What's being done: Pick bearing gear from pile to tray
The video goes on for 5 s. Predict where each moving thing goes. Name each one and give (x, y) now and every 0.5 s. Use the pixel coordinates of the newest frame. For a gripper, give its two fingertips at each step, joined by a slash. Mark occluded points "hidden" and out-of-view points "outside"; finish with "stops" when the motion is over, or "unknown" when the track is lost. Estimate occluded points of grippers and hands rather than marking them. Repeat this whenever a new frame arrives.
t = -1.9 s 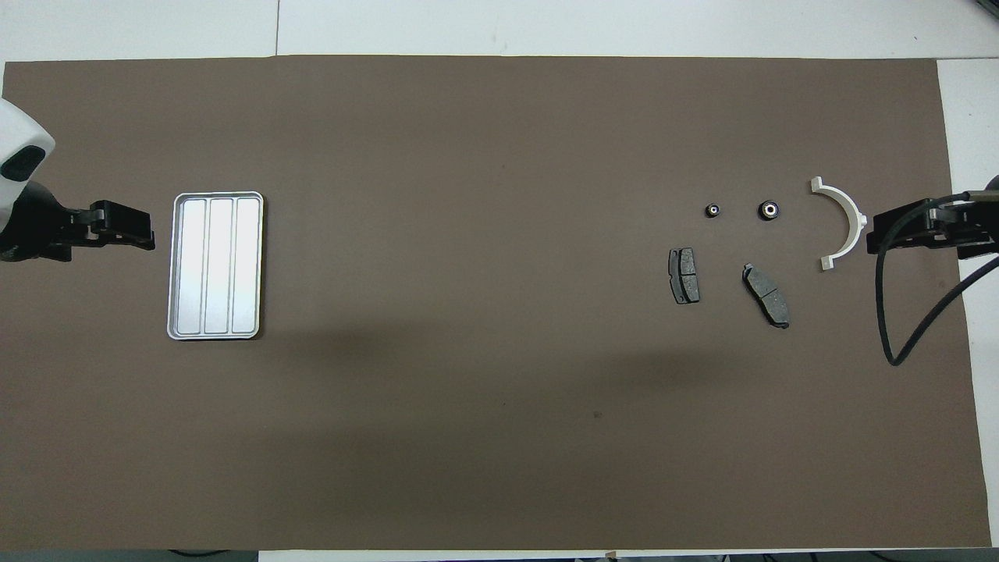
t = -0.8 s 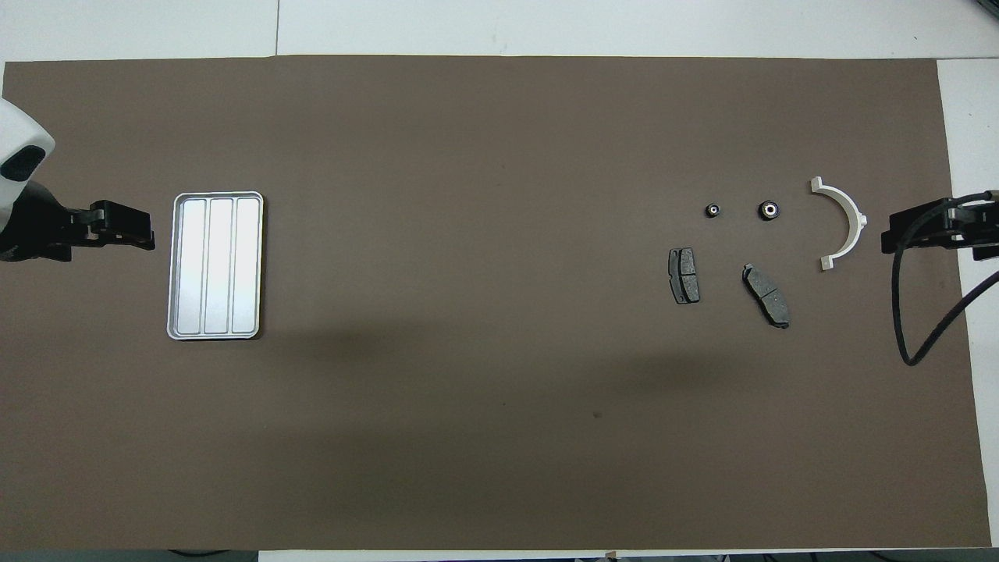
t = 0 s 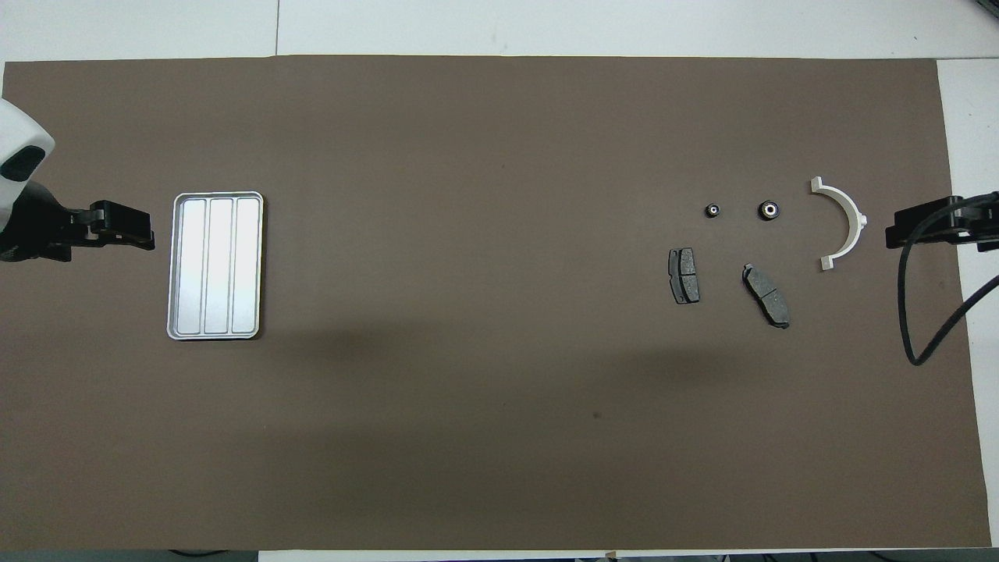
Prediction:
larger black bearing gear: (768, 211) (768, 211) (768, 211) (768, 211) (768, 211) hidden hidden hidden hidden hidden (501, 267)
robot's left gripper: (144, 239)/(65, 250) (144, 239)/(65, 250) (144, 239)/(65, 250) (142, 238)/(63, 250) (143, 239)/(64, 250) (145, 239)/(66, 250) (144, 239)/(65, 250) (154, 245)/(77, 258) (226, 255)/(154, 270) (259, 253)/(191, 270) (365, 250)/(303, 273)
robot's right gripper: (919, 206)/(848, 207) (845, 188)/(788, 189) (807, 186)/(753, 188) (796, 194)/(745, 197) (783, 205)/(750, 207) (766, 181)/(744, 180) (590, 198)/(567, 191) (514, 237)/(494, 229) (515, 262)/(496, 255) (527, 261)/(491, 249) (683, 176)/(626, 174)

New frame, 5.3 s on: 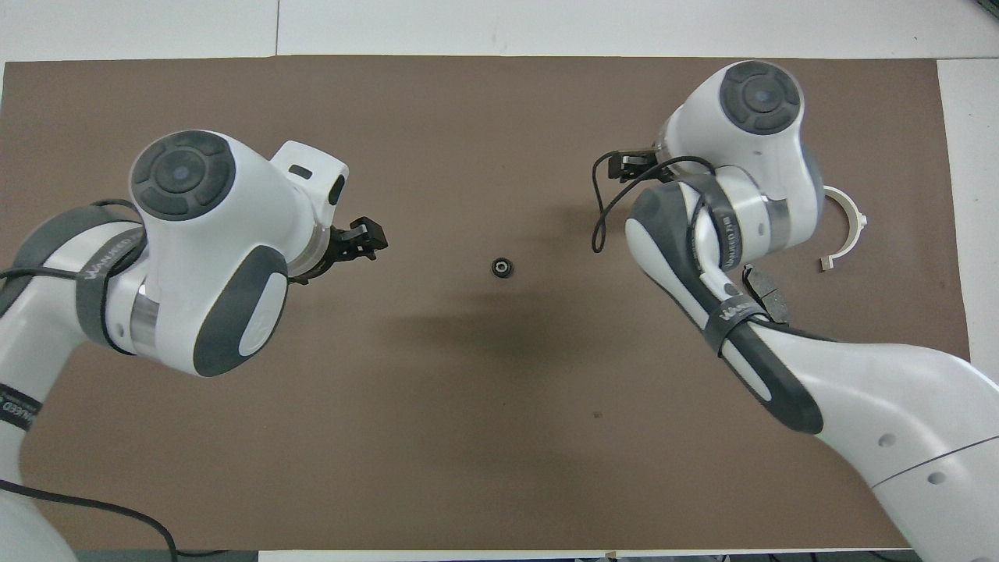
larger black bearing gear: (501, 267) (501, 267) hidden hidden hidden (379, 251) (315, 259) (259, 268) (215, 277) (219, 282) (222, 284)
robot's left gripper: (435, 243)/(378, 270) (511, 249)/(464, 276) (524, 250)/(478, 276) (516, 256)/(483, 275) (505, 261)/(489, 270) (415, 243)/(397, 252) (268, 257)/(246, 263) (229, 267)/(208, 270) (220, 272)/(200, 275) (224, 276)/(205, 280) (228, 280)/(208, 283)
robot's right gripper: (743, 163)/(686, 170) (737, 190)/(684, 201) (738, 204)/(687, 216) (721, 208)/(696, 213) (738, 177)/(724, 179) (727, 157)/(711, 157) (553, 228)/(537, 223) (495, 271)/(480, 265) (498, 275)/(485, 270) (509, 274)/(496, 270) (512, 277)/(499, 273)

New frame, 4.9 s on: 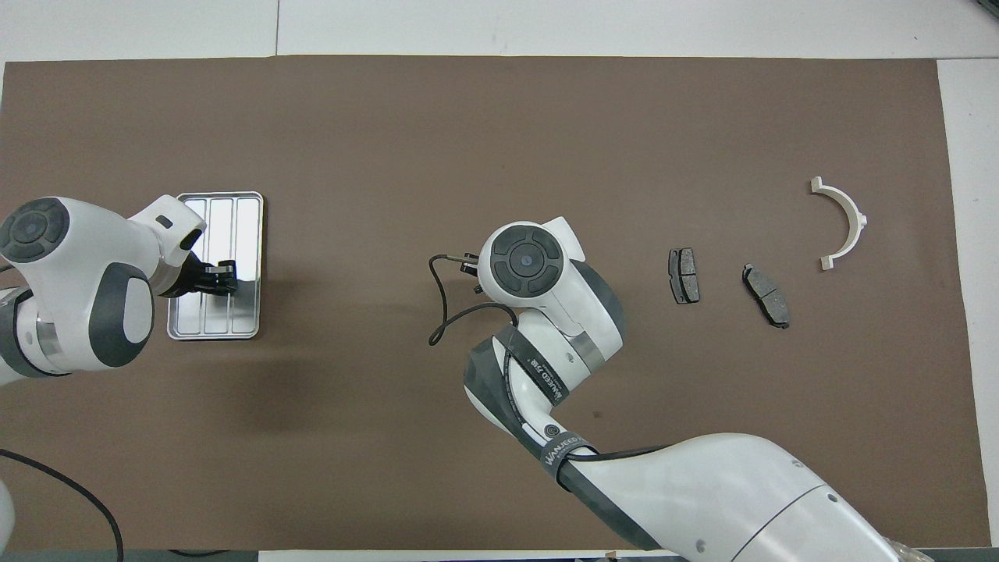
smaller black bearing gear: hidden hidden (506, 276) (506, 276) hidden hidden hidden hidden hidden (303, 237) (210, 232)
robot's left gripper: (228, 281)/(209, 284) (232, 276)/(198, 282) (301, 248)/(259, 260) (450, 241)/(406, 263) (518, 262)/(478, 282) (518, 264)/(482, 282) (515, 268)/(491, 281) (506, 271)/(494, 278) (453, 248)/(441, 256) (285, 242)/(270, 246) (214, 225)/(199, 228)
robot's right gripper: (511, 277)/(498, 273) (526, 276)/(492, 265) (601, 203)/(552, 197) (808, 117)/(751, 138) (965, 123)/(896, 147) (987, 168)/(908, 176) (977, 206)/(898, 210) (971, 248)/(891, 251) (984, 245)/(902, 246) (981, 244)/(898, 247) outside/(918, 244)

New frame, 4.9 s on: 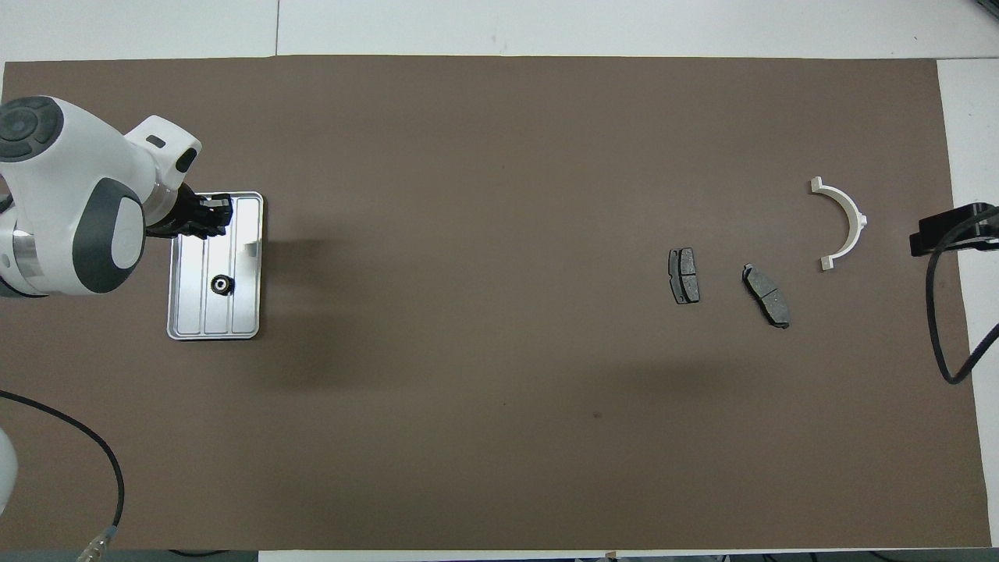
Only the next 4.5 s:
robot's left gripper: (220, 228)/(205, 231) (209, 227)/(195, 231) (218, 231)/(205, 235) (220, 234)/(206, 238) (222, 229)/(177, 240) (153, 229)/(82, 247) (115, 249)/(32, 268) (90, 268)/(7, 282) (95, 274)/(11, 287) (109, 269)/(27, 281)
robot's right gripper: (994, 244)/(910, 245) outside/(927, 248) stops

